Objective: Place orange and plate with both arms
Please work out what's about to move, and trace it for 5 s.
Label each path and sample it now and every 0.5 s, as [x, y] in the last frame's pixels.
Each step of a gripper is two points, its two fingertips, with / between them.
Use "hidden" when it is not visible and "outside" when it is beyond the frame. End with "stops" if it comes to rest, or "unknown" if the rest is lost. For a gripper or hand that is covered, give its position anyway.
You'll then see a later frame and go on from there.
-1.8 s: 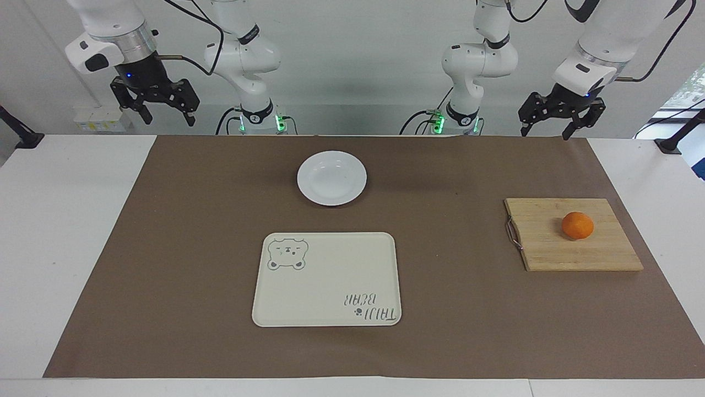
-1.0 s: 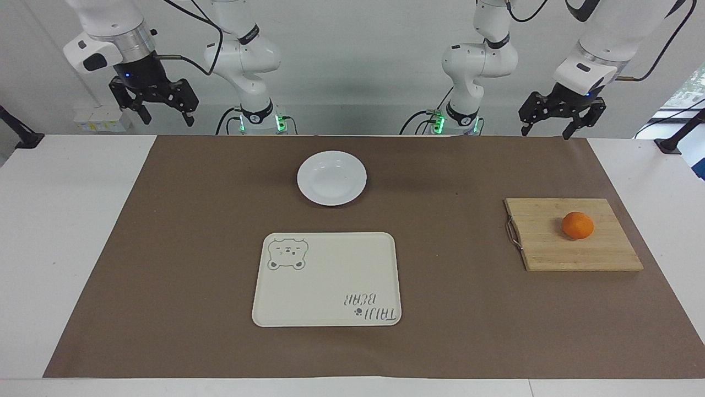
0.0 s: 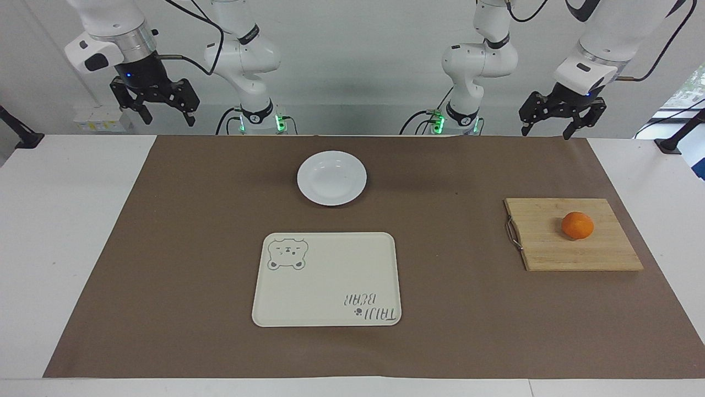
orange: [577, 225] [577, 225] [577, 225] [577, 225] [577, 225] [577, 225] [577, 225] [578, 225] [579, 227] [584, 230] [552, 227]
robot's left gripper: [527, 133]/[566, 136] [530, 133]/[569, 136] [535, 132]/[574, 136] [542, 134]/[580, 137] [555, 159]/[590, 161] [563, 182]/[596, 183] [566, 207]/[598, 208] [568, 224]/[598, 225] [566, 227]/[595, 229] [570, 231]/[597, 234] [552, 227]/[582, 232]

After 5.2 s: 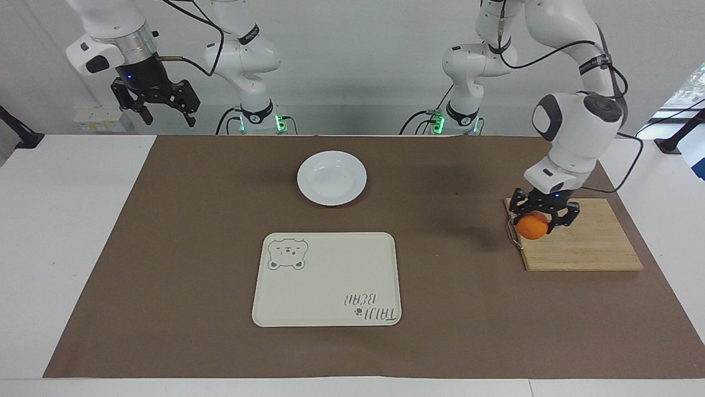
orange: [532, 225] [437, 209] [362, 184] [339, 175] stops
robot's left gripper: [521, 224]/[550, 232] [424, 210]/[450, 219] [345, 181]/[368, 191] [324, 169]/[345, 179] [321, 171]/[345, 182] [334, 170]/[361, 180] [404, 196]/[435, 200] [479, 191]/[515, 196] [501, 159]/[541, 163] [520, 156]/[562, 160] [514, 150]/[555, 155]
robot's right gripper: [151, 121]/[191, 124] [152, 122]/[191, 124] [152, 122]/[191, 124] [152, 122]/[191, 124] [153, 122]/[192, 124] [182, 136]/[218, 131] [229, 161]/[257, 152] [272, 175]/[297, 166] [287, 183]/[310, 173] [294, 189]/[316, 180] [306, 186]/[317, 181]

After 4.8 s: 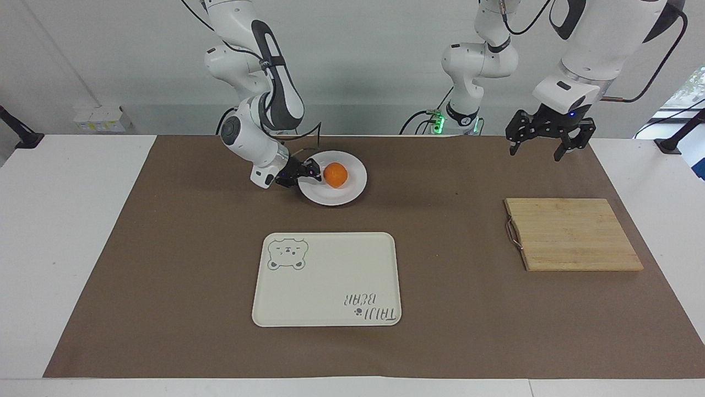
orange: [335, 175] [339, 175] [346, 182] [349, 186] [342, 195] [338, 230] [338, 271] [351, 279] [347, 274] [341, 268] [341, 265]
white plate: [332, 178] [336, 178] [335, 180] [332, 182] [325, 190] [323, 220] [326, 259] [335, 268] [332, 264] [329, 259] [329, 257]
robot's right gripper: [303, 187]/[320, 179] [311, 183]/[313, 182] [310, 184]/[312, 183] [307, 183]/[309, 182] [296, 188]/[298, 187] [291, 218]/[293, 217] [296, 260]/[297, 259] [308, 265]/[310, 264] [303, 263]/[305, 262] [301, 259]/[303, 258] [282, 261]/[299, 255]

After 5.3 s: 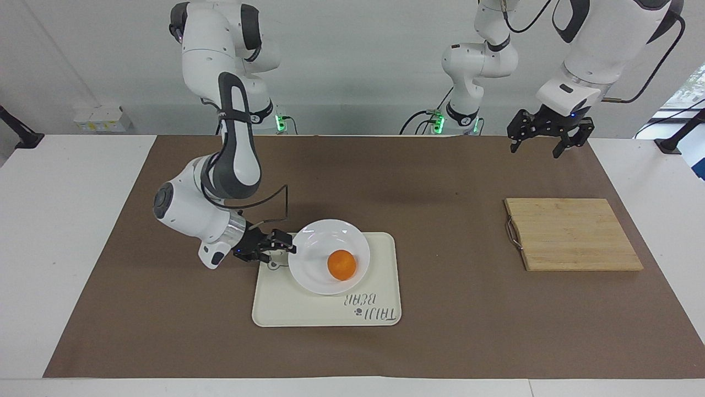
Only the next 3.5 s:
robot's right gripper: [268, 259]/[293, 251] [223, 239]/[258, 237] [173, 191]/[209, 194] [145, 156]/[181, 160] [139, 129]/[177, 134] [146, 126]/[185, 131] [149, 127]/[188, 131] unknown

